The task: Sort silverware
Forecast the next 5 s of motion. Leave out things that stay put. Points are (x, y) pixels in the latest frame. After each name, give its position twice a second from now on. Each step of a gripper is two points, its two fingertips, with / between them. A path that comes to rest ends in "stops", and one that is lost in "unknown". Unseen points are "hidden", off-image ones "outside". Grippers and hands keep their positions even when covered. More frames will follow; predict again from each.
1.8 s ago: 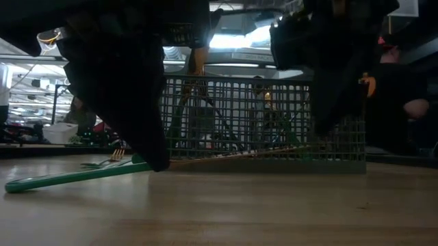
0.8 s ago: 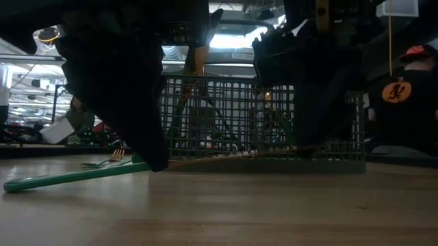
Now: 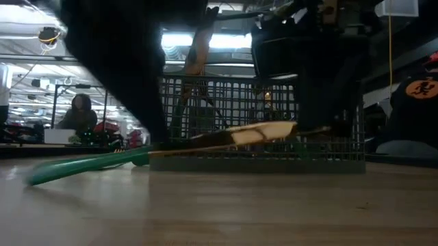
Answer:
green-handled gold knife: (177, 148) (151, 96) (125, 3) (199, 20) (199, 13) (205, 14) hidden hidden (125, 1) hidden hidden
robot's left gripper: (166, 138)/(165, 137) outside outside outside outside outside outside outside outside outside outside
robot's right gripper: (298, 127)/(298, 128) (287, 47)/(287, 47) outside outside outside outside outside outside outside outside outside

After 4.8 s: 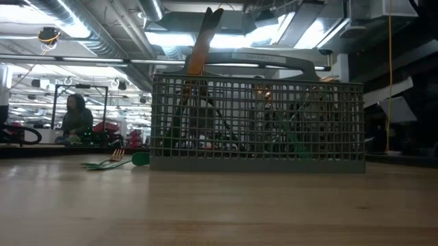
green-handled gold knife: hidden (197, 4) (205, 6) (206, 6) (208, 16) (214, 38) (208, 64) (204, 68) (184, 77) stops
robot's left gripper: outside outside outside outside (167, 36)/(168, 35) (181, 64)/(183, 63) (171, 57)/(173, 55) (152, 11)/(153, 8) (144, 7)/(145, 4) (111, 62)/(114, 60) (139, 97)/(142, 96)
robot's right gripper: outside outside outside outside outside outside (250, 7)/(251, 8) (236, 4)/(237, 5) outside/(231, 3) outside outside

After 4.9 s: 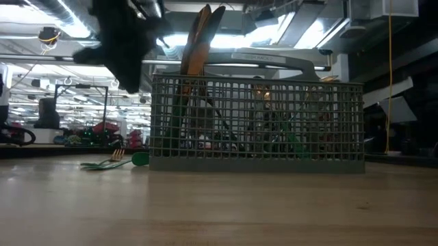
green-handled gold knife: (185, 78) (186, 78) (187, 78) (192, 79) (197, 81) (203, 82) (208, 82) stops
gray cutlery basket: (257, 118) (258, 118) (258, 118) (263, 118) (270, 119) (277, 119) (283, 120) stops
green-handled gold fork: (125, 161) (125, 161) (125, 161) (125, 161) (125, 161) (125, 161) (125, 161) (120, 161) (123, 150) (150, 106) (190, 45)
robot's left gripper: (133, 93)/(136, 92) (154, 119)/(157, 118) (140, 128)/(142, 127) (133, 134)/(141, 132) (126, 138)/(134, 136) (123, 145)/(133, 144) (130, 164)/(140, 164) (129, 169)/(130, 169) (140, 152)/(140, 152) (158, 108)/(158, 107) (211, 7)/(211, 7)

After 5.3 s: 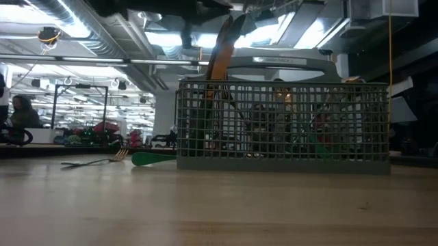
green-handled gold fork: (214, 8) (251, 40) (262, 105) (266, 106) (269, 107) stops
robot's left gripper: (231, 8)/(231, 8) (256, 13)/(256, 12) (256, 33)/(258, 30) outside (171, 29)/(172, 26) (107, 84)/(109, 83) (101, 120)/(109, 120) (109, 153)/(117, 155) (106, 161)/(112, 162) (107, 167)/(107, 167) (134, 123)/(134, 123)
robot's right gripper: outside (311, 2)/(311, 8) (305, 34)/(305, 40) (310, 66)/(311, 70) (310, 42)/(310, 48) (310, 52)/(309, 59) stops

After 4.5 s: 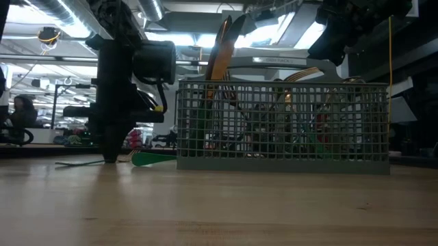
green-handled gold fork: (100, 161) hidden hidden (253, 37) (258, 66) (267, 107) stops
robot's left gripper: (107, 167)/(107, 167) (134, 123)/(134, 123) (201, 16)/(201, 16) (250, 12)/(250, 12) (256, 35)/(256, 35) (253, 39)/(257, 33) (216, 9)/outside (139, 88)/(145, 83) (146, 96)/(152, 92) stops
robot's right gripper: (309, 50)/(307, 57) (309, 50)/(308, 57) (308, 51)/(307, 58) (308, 52)/(307, 59) (308, 52)/(307, 59) (308, 52)/(307, 59) (308, 52)/(307, 59) (308, 53)/(308, 59) (296, 84)/(300, 88) (274, 105)/(276, 110) (255, 111)/(255, 116)

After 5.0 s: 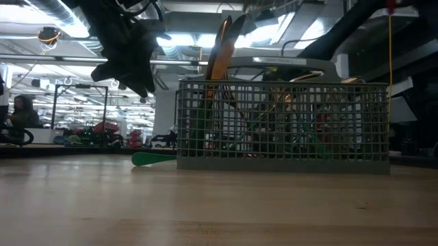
green-handled gold spoon: (268, 156) (268, 156) (268, 156) (270, 150) (271, 144) (282, 121) (305, 73) (328, 25) (329, 34) (316, 76) (307, 92)
robot's left gripper: (147, 97)/(153, 92) (148, 99)/(155, 95) (151, 100)/(157, 96) (150, 100)/(157, 96) (150, 100)/(157, 96) (151, 100)/(157, 96) (153, 99)/(159, 95) (160, 95)/(166, 91) (170, 88)/(176, 83) stops
robot's right gripper: (255, 111)/(255, 116) (253, 139)/(253, 142) (254, 147)/(254, 150) (253, 152)/(252, 155) (255, 149)/(255, 149) (253, 105)/(253, 105) (275, 30)/(275, 30) outside (305, 4)/(305, 4) (300, 32)/(299, 32) (293, 47)/(292, 51)

